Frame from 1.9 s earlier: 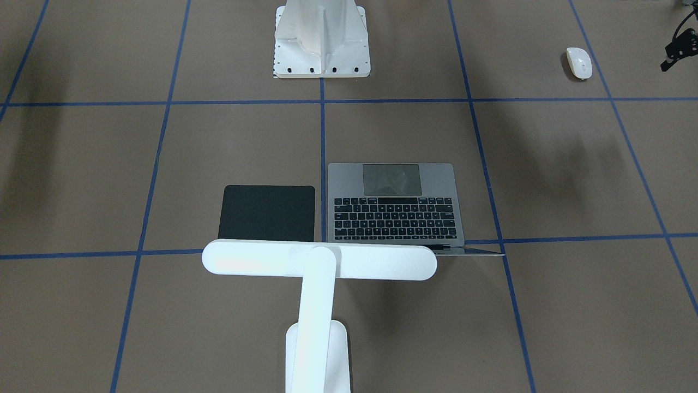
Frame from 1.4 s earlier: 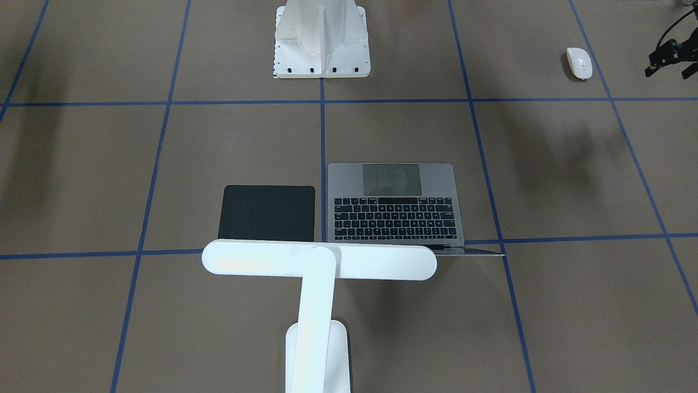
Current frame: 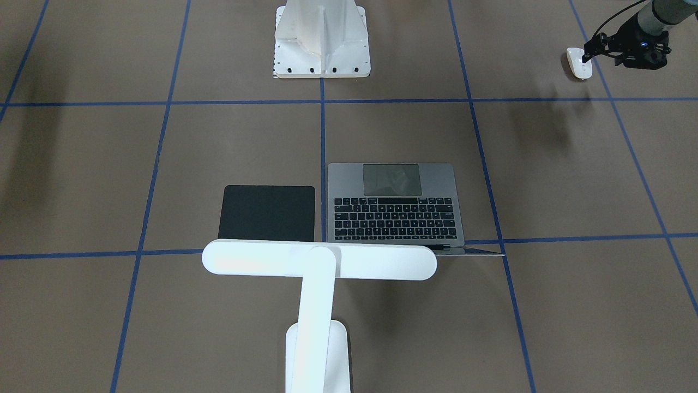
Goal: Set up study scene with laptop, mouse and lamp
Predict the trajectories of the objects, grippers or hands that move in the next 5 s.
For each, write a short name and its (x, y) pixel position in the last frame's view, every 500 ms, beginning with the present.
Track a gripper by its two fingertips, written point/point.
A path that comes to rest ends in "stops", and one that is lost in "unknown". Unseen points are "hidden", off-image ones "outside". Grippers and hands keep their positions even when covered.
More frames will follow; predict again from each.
white computer mouse: (579, 63) (579, 63) (579, 63) (579, 63) (579, 63) (579, 63) (576, 60) (570, 54) (543, 56) (487, 73) (419, 98)
robot's left gripper: (613, 63)/(583, 60) (606, 62)/(576, 59) (603, 64)/(573, 61) (599, 62)/(569, 59) (595, 60)/(568, 57) (590, 60)/(567, 57) (585, 59)/(567, 56) (573, 49)/(555, 45) (550, 47)/(532, 42) (503, 68)/(482, 65) (424, 93)/(400, 91)

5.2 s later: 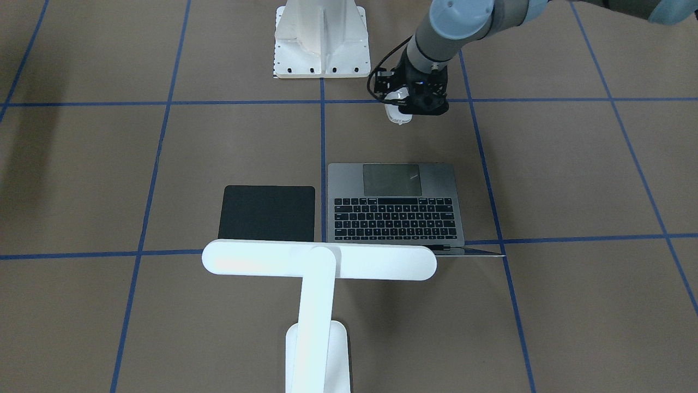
white computer mouse: (398, 106) (322, 159) (304, 181) (293, 200) (281, 219) stops
robot's left gripper: (401, 101)/(377, 100) (333, 147)/(306, 147) (300, 194)/(274, 194) (293, 211)/(264, 212) (291, 202)/(251, 200) (333, 171)/(291, 168) (429, 131)/(387, 123) (563, 131)/(518, 120) (694, 112)/(647, 105) outside/(694, 79) outside

